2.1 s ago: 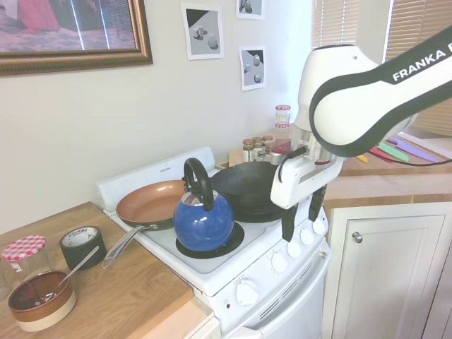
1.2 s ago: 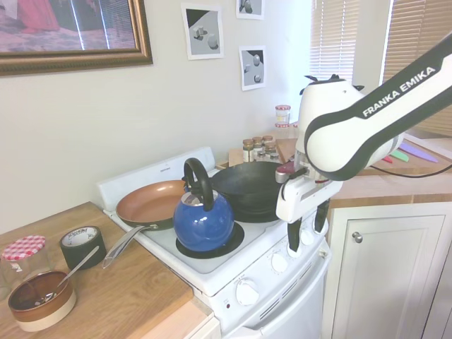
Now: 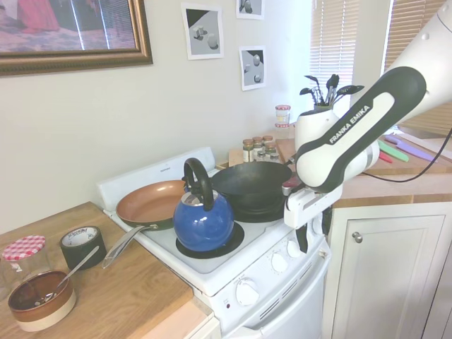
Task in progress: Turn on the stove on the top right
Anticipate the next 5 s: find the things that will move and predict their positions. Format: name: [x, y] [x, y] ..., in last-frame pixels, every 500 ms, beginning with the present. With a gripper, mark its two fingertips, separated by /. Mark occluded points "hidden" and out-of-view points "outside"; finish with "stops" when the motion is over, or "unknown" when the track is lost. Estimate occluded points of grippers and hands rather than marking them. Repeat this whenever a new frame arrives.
gripper: [323, 234]/[305, 249] [323, 232]/[305, 246] [318, 234]/[308, 242] [315, 237]/[312, 239] [313, 234]/[313, 234] [314, 231]/[314, 231] [312, 230]/[312, 230] [312, 230]/[312, 230] stops

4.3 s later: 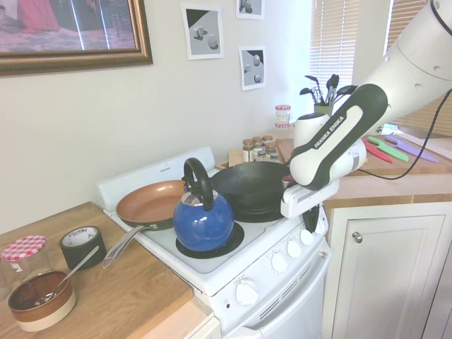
gripper: [310, 231]/[310, 231] [309, 231]/[309, 231] [300, 236]/[300, 236] [302, 237]/[302, 237] [304, 240]/[304, 240] [306, 245]/[306, 245] [307, 245]/[307, 245] [308, 248]/[308, 248] [309, 251]/[309, 251] [309, 252]/[309, 252] [318, 257]/[318, 257]

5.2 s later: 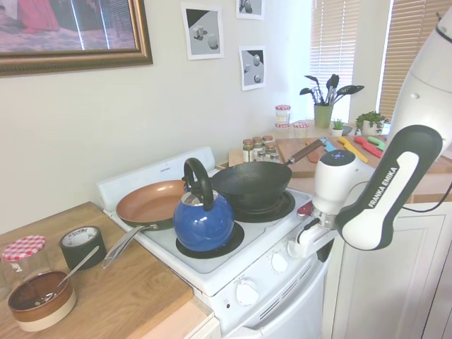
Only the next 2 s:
gripper: [321, 259]/[321, 259] [324, 253]/[324, 253] [315, 253]/[315, 253] [317, 241]/[310, 245] [322, 231]/[306, 241]

